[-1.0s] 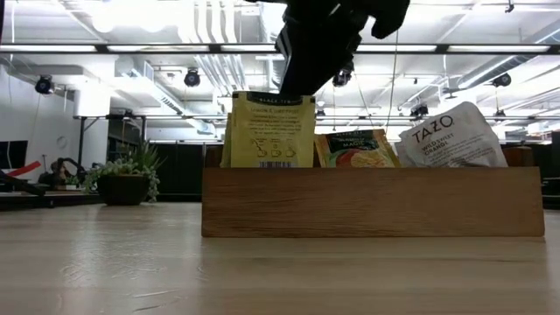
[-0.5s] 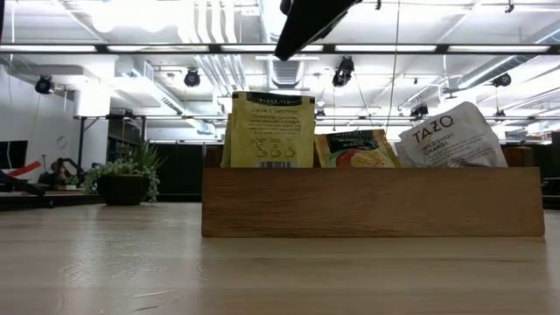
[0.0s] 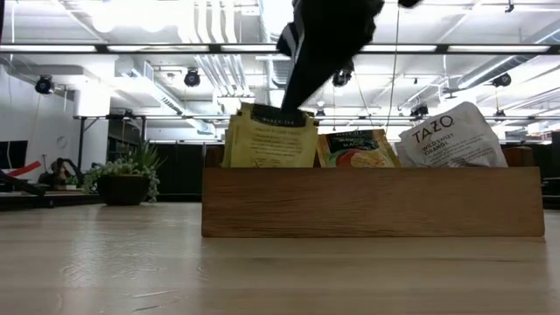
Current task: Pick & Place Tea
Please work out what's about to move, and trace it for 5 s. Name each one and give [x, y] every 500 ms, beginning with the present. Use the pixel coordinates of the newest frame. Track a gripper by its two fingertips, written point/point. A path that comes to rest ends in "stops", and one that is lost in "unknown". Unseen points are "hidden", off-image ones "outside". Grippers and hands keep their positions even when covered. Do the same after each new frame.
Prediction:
robot's left gripper: outside outside outside outside outside outside outside [143, 1]/outside [123, 32]/[114, 22] [118, 55]/[108, 50] [115, 58]/[104, 52]
robot's right gripper: [287, 107]/[287, 108] [277, 89]/[277, 89] [282, 86]/[282, 86] [292, 1]/[292, 1] outside/[294, 0] [368, 82]/[368, 82] outside outside outside [500, 30]/[499, 30] [464, 83]/[464, 83]

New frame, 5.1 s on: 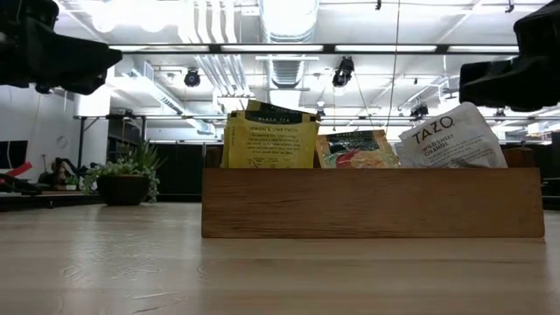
robot's left gripper: [115, 58]/[104, 53] [118, 84]/[107, 80] [92, 62]/[74, 54] stops
robot's right gripper: [464, 90]/[463, 90] [464, 131]/[464, 131] [456, 112]/[455, 112] stops

